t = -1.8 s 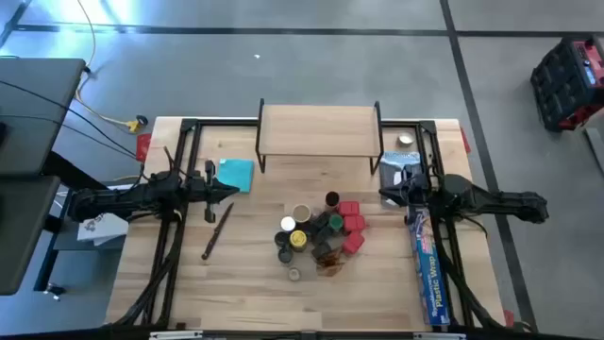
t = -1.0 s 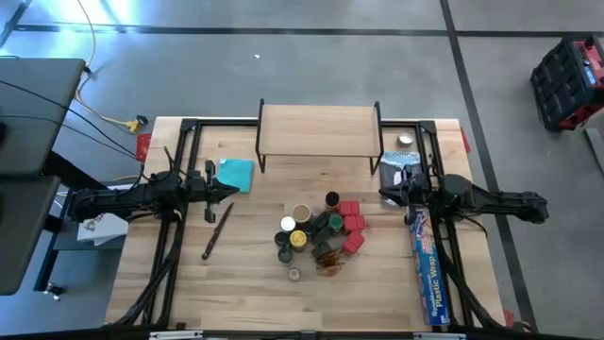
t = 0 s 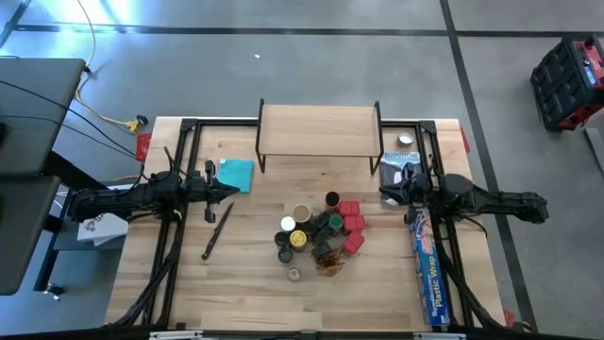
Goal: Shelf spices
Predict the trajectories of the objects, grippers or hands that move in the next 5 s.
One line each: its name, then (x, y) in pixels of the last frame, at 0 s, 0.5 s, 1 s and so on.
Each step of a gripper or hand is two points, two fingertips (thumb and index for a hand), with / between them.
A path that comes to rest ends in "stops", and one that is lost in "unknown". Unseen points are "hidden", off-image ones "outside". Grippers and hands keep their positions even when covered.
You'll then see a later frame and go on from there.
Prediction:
robot's right gripper: (379, 190)/(379, 190) (389, 182)/(389, 182) (417, 164)/(417, 164) (360, 173)/(360, 173) (354, 199)/(354, 188) (351, 211)/(351, 194) (354, 206)/(355, 188) (361, 202)/(363, 184) (361, 212)/(357, 195) (360, 213)/(357, 200) (367, 209)/(365, 196)

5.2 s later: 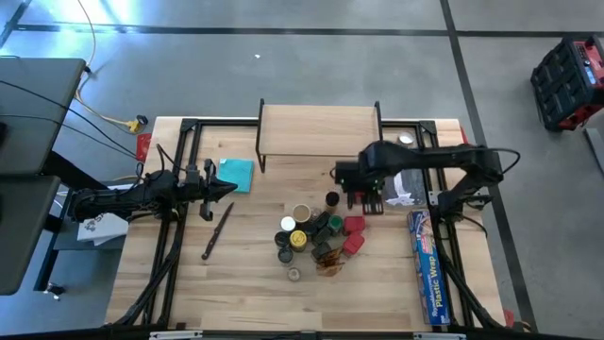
red-lidded spice tin: (356, 194) (361, 135) (363, 122) (365, 112) (364, 110) (363, 110) (364, 109) stops
hand on the right: outside outside outside (414, 329)/(416, 302) (410, 320)/(412, 293) (409, 314)/(411, 287) (412, 314)/(415, 286) (417, 317)/(420, 289) (421, 320)/(426, 292) (444, 337)/(455, 318) outside
robot's right gripper: (367, 196)/(366, 184) (365, 139)/(366, 126) (366, 120)/(366, 108) (372, 116)/(371, 103) (368, 114)/(367, 101) (369, 111)/(368, 98) (370, 112)/(369, 97) (371, 110)/(373, 95) (372, 110)/(374, 94) (384, 103)/(391, 86) (365, 175)/(366, 158)

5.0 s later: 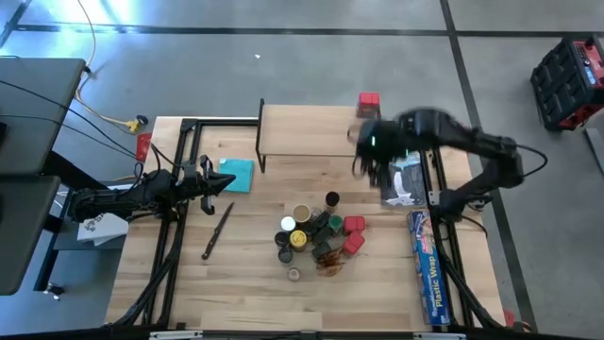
red-lidded spice tin: (353, 226) (353, 226) (353, 226) (353, 227) (353, 229) (354, 231) (355, 224) (357, 213) (362, 162) (364, 134) (365, 131)
robot's right gripper: (365, 175)/(366, 158) (358, 235)/(357, 218) (354, 231)/(354, 216) (357, 238)/(356, 222) (352, 238)/(354, 223) (352, 237)/(355, 221) (354, 235)/(357, 220) (358, 221)/(361, 209) (359, 161)/(361, 147) (361, 140)/(361, 128) (364, 137)/(366, 120)

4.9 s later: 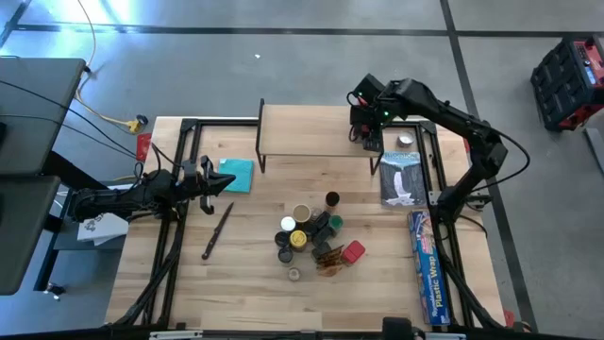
red-lidded spice tin: (364, 131) (366, 128) (365, 131) (364, 132) hidden hidden hidden hidden hidden (367, 116) (367, 116)
robot's right gripper: (363, 138)/(364, 124) (369, 131)/(371, 112) (368, 129)/(374, 110) (359, 145)/(360, 142) (362, 131)/(362, 131) (364, 127)/(364, 127) (368, 129)/(368, 129) (368, 125)/(368, 125) (370, 123)/(370, 123) (365, 156)/(365, 156) (365, 236)/(364, 232)

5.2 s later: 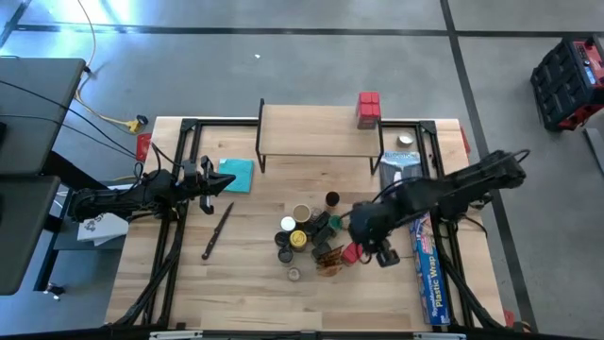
robot's right gripper: (364, 252)/(359, 243) (362, 259)/(351, 241) (357, 261)/(346, 244) (358, 257)/(349, 242) (357, 255)/(348, 240) (353, 262)/(345, 247) (351, 257)/(346, 246) (352, 258)/(347, 247) (351, 259)/(347, 248) (361, 256)/(359, 245) (357, 268)/(361, 259)

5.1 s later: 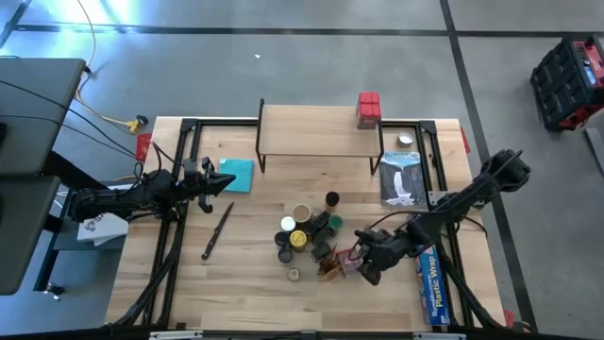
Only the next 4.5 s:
red-lidded spice tin: (349, 263) (349, 263) (353, 263) (363, 262) (370, 263) stops
orange seasoning packet: (328, 263) (328, 263) (328, 263) (328, 263) (328, 263) (328, 263) hidden (336, 285) stops
orange seasoning packet: (330, 271) (330, 271) (330, 271) (330, 271) (330, 271) (330, 271) hidden (328, 303) (337, 321) (340, 327)
beige-lidded spice jar: (301, 214) (301, 214) (301, 214) (301, 214) (301, 214) (301, 214) (301, 214) (297, 209) (294, 204) (293, 204)
robot's left gripper: (236, 177)/(236, 177) (235, 176)/(235, 176) (240, 175)/(240, 175) (263, 182)/(263, 182) (295, 219)/(295, 219) (333, 255)/(333, 255) (356, 286)/(356, 286) (358, 280)/(358, 280) (355, 269)/(355, 269) (352, 268)/(352, 268)
robot's right gripper: (357, 269)/(362, 259) (354, 267)/(361, 255) (352, 283)/(352, 266) (365, 274)/(368, 258) (371, 287)/(375, 270) (366, 284)/(371, 268) (384, 278)/(393, 264) (382, 269)/(394, 260) (380, 270)/(389, 262) (379, 278)/(388, 270)

